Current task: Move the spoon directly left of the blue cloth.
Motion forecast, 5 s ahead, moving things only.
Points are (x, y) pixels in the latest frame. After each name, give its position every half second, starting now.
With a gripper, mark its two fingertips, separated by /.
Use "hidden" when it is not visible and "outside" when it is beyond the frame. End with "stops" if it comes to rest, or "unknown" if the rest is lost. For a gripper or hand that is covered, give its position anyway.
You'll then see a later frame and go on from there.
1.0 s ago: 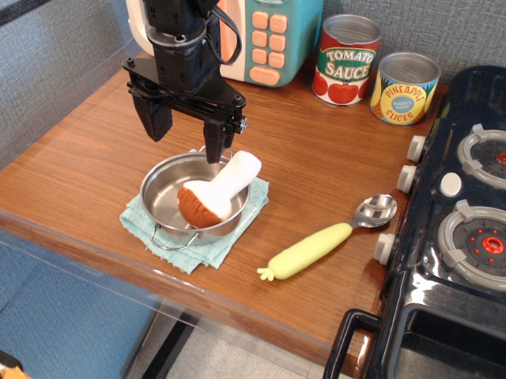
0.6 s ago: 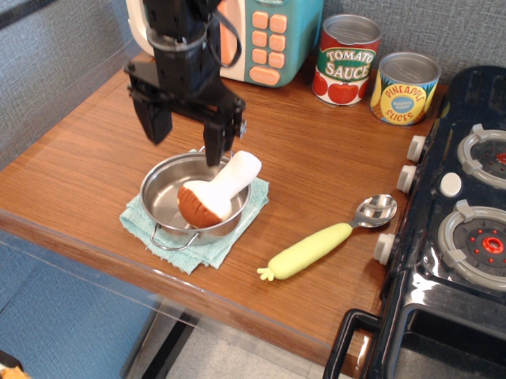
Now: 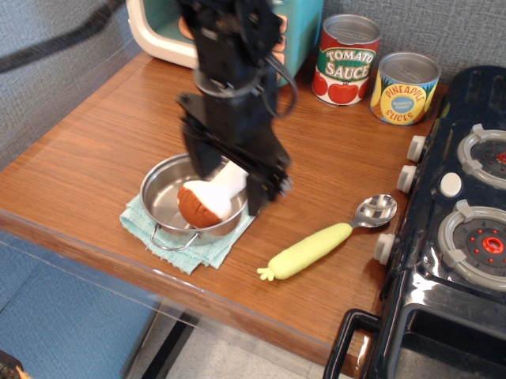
spoon with yellow-green handle: (327, 238) (327, 238) (327, 238) (328, 239) (328, 241) (282, 187) (206, 122) (165, 115) (142, 125) (141, 138) (140, 152)
black robot gripper: (204, 175)/(255, 213) (237, 214)/(281, 255) (258, 243)/(298, 287) (271, 257)/(305, 293) (280, 265)/(302, 287) (230, 218)/(255, 238) (164, 163)/(193, 178) (127, 155)/(157, 166) (104, 158)/(131, 170) (102, 167)/(130, 179) (100, 175)/(130, 188)

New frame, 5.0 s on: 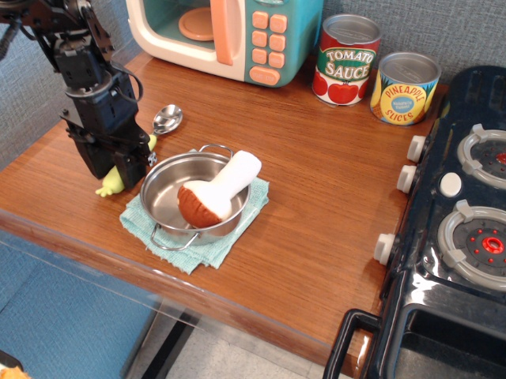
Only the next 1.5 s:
black robot gripper: (100, 175)/(130, 188) (78, 148)/(122, 170) (74, 143)/(120, 167) (74, 143)/(120, 167)

